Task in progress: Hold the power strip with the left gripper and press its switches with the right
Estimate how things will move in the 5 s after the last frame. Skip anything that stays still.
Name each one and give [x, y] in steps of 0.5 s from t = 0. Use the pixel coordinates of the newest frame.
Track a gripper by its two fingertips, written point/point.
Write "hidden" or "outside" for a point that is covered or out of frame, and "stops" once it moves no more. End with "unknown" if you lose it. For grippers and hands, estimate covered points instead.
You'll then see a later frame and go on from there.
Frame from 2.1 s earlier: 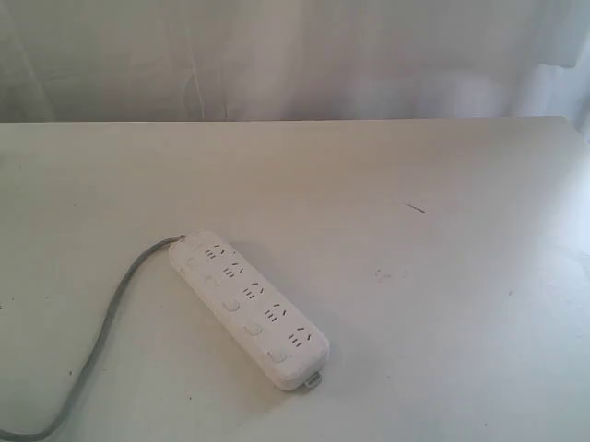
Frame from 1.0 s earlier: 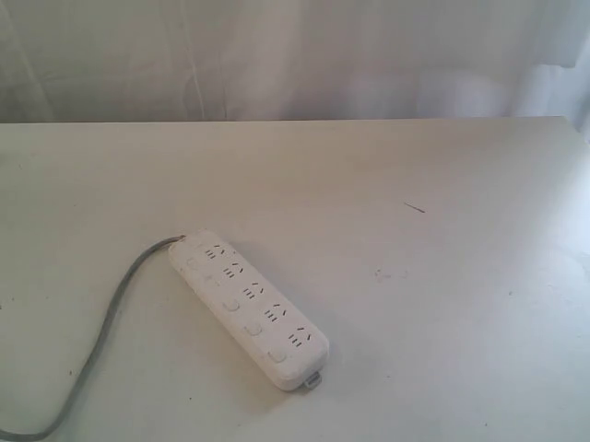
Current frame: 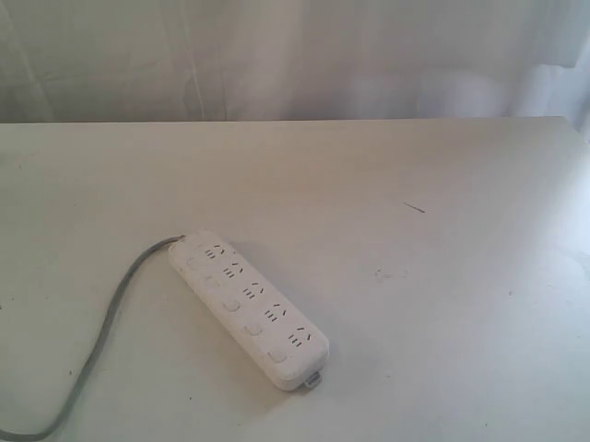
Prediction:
left gripper: outside outside outside outside outside [179, 194]/[177, 182] [191, 195]/[188, 158] [199, 222]/[204, 161] [204, 246]/[220, 181] [219, 274]/[239, 192] [226, 274]/[233, 194]

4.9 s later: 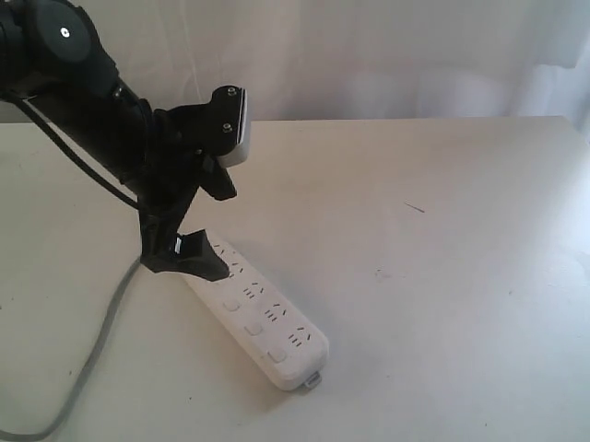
white power strip: [247, 308] [247, 308] [247, 308] [247, 308] [247, 308] [254, 308] [260, 290] [245, 286] [235, 291] [220, 296] [219, 315]
left gripper: [227, 274]/[234, 193] [225, 274]/[229, 194] [223, 266]/[228, 187] [215, 269]/[230, 188] [180, 294]/[230, 236] [198, 293]/[230, 252] [202, 305]/[214, 263] [191, 318]/[190, 274] [182, 327]/[179, 281] [168, 335]/[163, 290] [166, 359]/[157, 313]

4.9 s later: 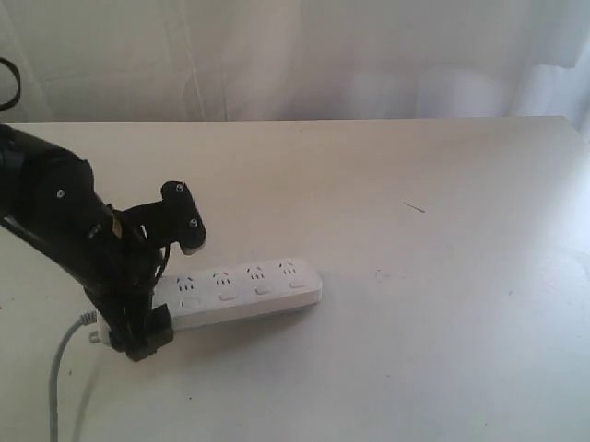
white power strip: [210, 298] [252, 382] [270, 413] [257, 365] [254, 352] [254, 353] [253, 353] [253, 354] [246, 363] [241, 371] [241, 371]
left gripper: [160, 343]/[150, 298] [188, 422]/[185, 372] [199, 440]/[205, 396] [200, 399]/[198, 354] [200, 389]/[195, 343] [200, 389]/[195, 343] [200, 389]/[195, 343] [199, 390]/[195, 344] [193, 400]/[189, 353] [187, 407]/[183, 360] [187, 407]/[184, 360]
right gripper: outside outside outside outside outside outside outside outside outside [475, 83]/[479, 64] [422, 79]/[424, 67]

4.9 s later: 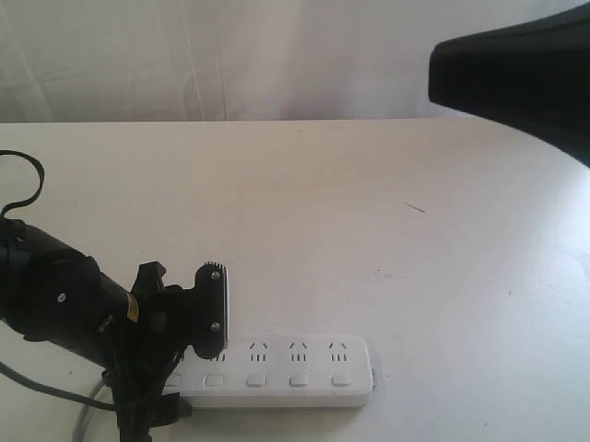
left gripper: [187, 407]/[183, 360] [188, 406]/[184, 359] [188, 406]/[184, 359] [189, 405]/[185, 358] [190, 404]/[185, 357] [190, 404]/[185, 357] [190, 404]/[185, 357] [193, 407]/[188, 359] [198, 409]/[191, 361] [202, 412]/[193, 364] [204, 413]/[195, 366]
right gripper: [431, 79]/[432, 66] [389, 78]/[389, 69] [397, 110]/[397, 101] [424, 148]/[424, 140] [451, 187]/[451, 178] [405, 267]/[404, 258] [361, 325]/[358, 317] [309, 349]/[306, 342] [275, 365]/[272, 357] [260, 378]/[257, 371] [258, 379]/[255, 372]

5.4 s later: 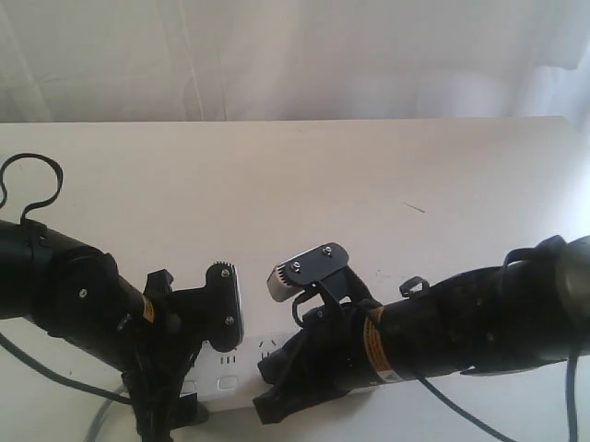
right gripper: [263, 374]/[260, 367] [254, 368]/[251, 361] [262, 392]/[259, 384] [274, 413]/[271, 406] [253, 390]/[251, 382] [260, 370]/[258, 363] [269, 366]/[267, 359] [262, 368]/[260, 360] [254, 371]/[252, 362] [260, 371]/[258, 362] [277, 371]/[275, 363]

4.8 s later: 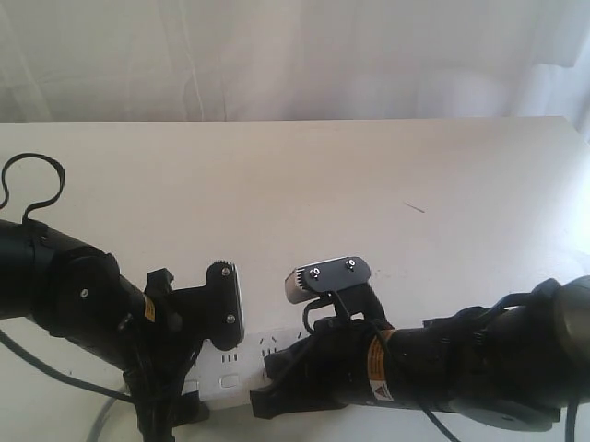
right gripper: [267, 370]/[265, 362] [292, 371]/[290, 364] [306, 359]/[304, 351] [302, 357]/[301, 349] [299, 355]/[298, 347] [288, 369]/[287, 360] [304, 366]/[302, 358] [310, 365]/[308, 357] [322, 355]/[320, 347] [338, 347]/[336, 338] [341, 367]/[338, 359]

